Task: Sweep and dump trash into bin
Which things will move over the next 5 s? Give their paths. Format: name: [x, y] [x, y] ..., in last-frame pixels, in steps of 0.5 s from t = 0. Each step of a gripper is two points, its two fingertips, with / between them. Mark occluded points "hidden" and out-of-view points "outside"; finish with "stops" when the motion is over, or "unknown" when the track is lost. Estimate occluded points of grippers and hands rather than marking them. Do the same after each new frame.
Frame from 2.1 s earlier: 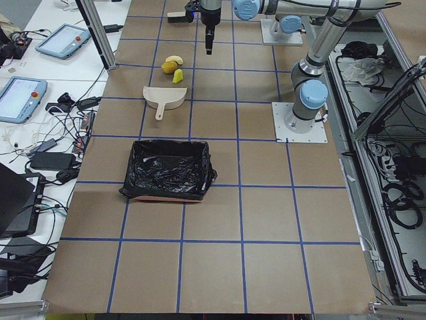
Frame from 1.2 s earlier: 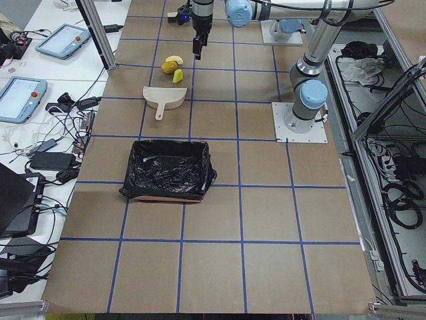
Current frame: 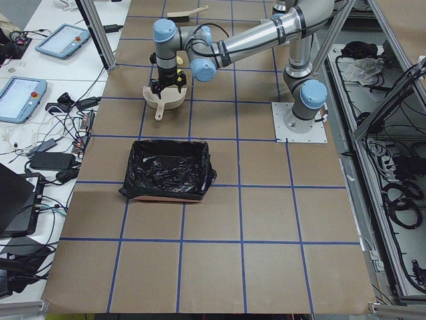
robot's left gripper: [161, 98]/[179, 93] [149, 102]/[167, 101] [148, 106]/[166, 106] [151, 111]/[169, 110] [153, 116]/[170, 115] [155, 116]/[173, 115] [158, 113]/[170, 112] [158, 113]/[170, 112] stops
robot's right gripper: outside outside [198, 5]/outside [198, 11]/[196, 5] [198, 14]/[197, 9] stops

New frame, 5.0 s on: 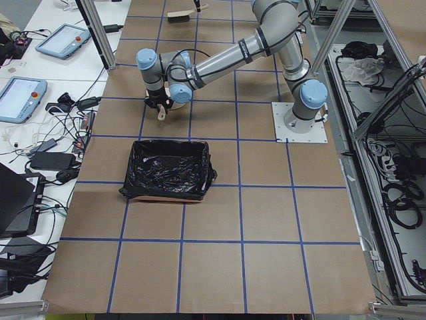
hand brush with black bristles: [183, 15] [181, 15] [180, 15] [179, 25] [178, 34] [181, 44] [183, 49] [184, 55] [185, 61] [185, 66] [186, 72]
robot's right gripper: [199, 13]/[199, 11] [199, 11]/[198, 9] [196, 15]/[196, 13] [194, 25]/[194, 23] [195, 35]/[195, 33] [197, 46]/[198, 43] [199, 51]/[200, 49] [200, 57]/[201, 54] [202, 63]/[203, 61] [201, 72]/[202, 70] [200, 77]/[202, 75]

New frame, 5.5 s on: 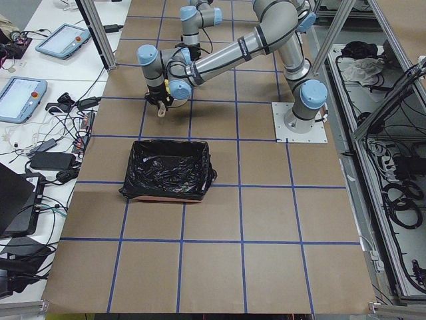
beige dustpan: [168, 97] [168, 97] [168, 96] [167, 96] [167, 95] [165, 95] [163, 96] [162, 101] [161, 108] [164, 120] [173, 141]
hand brush with black bristles: [186, 78] [186, 82] [185, 80] [183, 65] [180, 50] [178, 30] [176, 13] [177, 10] [179, 8] [180, 13] [180, 13]
orange-yellow potato: [165, 84] [163, 87] [162, 88] [161, 88] [161, 87] hidden hidden hidden [149, 104] [151, 116] [161, 136]
robot's left gripper: [161, 110]/[167, 110] [161, 110]/[167, 110] [161, 110]/[167, 110] [161, 109]/[167, 110] [160, 108]/[167, 108] [159, 107]/[166, 107] [159, 109]/[165, 108] [160, 114]/[167, 113] [161, 122]/[168, 120] [167, 135]/[176, 132] [183, 160]/[192, 157]
robot's right gripper: [196, 83]/[198, 81] [199, 87]/[200, 85] [200, 87]/[202, 85] [200, 77]/[203, 76] [195, 56]/[198, 54] [193, 32]/[194, 29] [192, 12]/[193, 10] [193, 7]/[194, 4] [195, 8]/[195, 5] [196, 13]/[196, 10] [196, 13]/[196, 11]

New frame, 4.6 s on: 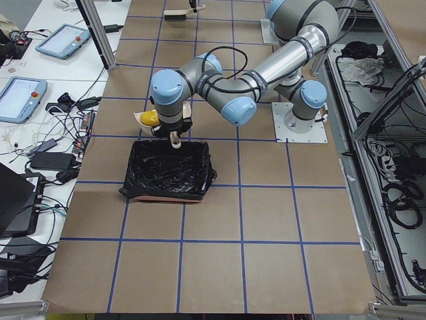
beige dustpan: [164, 122] [174, 144] [183, 160] [188, 163] [192, 165] [194, 164] [196, 163] [196, 158] [186, 135] [175, 109] [168, 100]
orange-yellow potato: [151, 118] [163, 139] [171, 154] [175, 159] [175, 159] [172, 156] [171, 157] hidden hidden [175, 159] [175, 159]
yellow sponge piece: hidden hidden [183, 158] hidden hidden [192, 166] hidden hidden hidden [188, 160] [188, 160]
pale curved bread piece: hidden hidden [178, 147] hidden hidden hidden hidden hidden hidden [196, 161] [196, 161]
robot's left gripper: [169, 138]/[177, 135] [186, 163]/[194, 160] [197, 178]/[206, 174] [200, 183]/[209, 180] [194, 178]/[203, 175] [193, 176]/[202, 172] [193, 173]/[202, 170] [190, 167]/[200, 165] [180, 142]/[190, 141] [164, 111]/[172, 111] [154, 104]/[161, 104]
robot's right gripper: [196, 13]/[196, 11] [196, 13]/[196, 11] [196, 13]/[196, 11] [196, 13]/[196, 11] [196, 14]/[196, 12] [196, 14]/[196, 10] [195, 11]/[196, 3] outside outside outside outside

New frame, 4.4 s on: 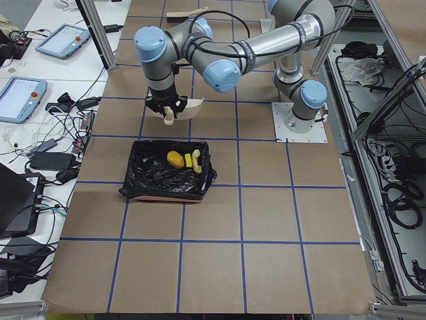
beige dustpan: [176, 110] [169, 102] [164, 96] stops
robot's left gripper: [166, 116]/[175, 116] [154, 103]/[162, 103] [154, 104]/[161, 105] [155, 105]/[161, 106] [154, 106]/[162, 107] [152, 104]/[162, 104] [149, 84]/[161, 84] [159, 61]/[172, 57] [169, 49]/[184, 38] [194, 45]/[197, 30] [207, 48]/[207, 33]

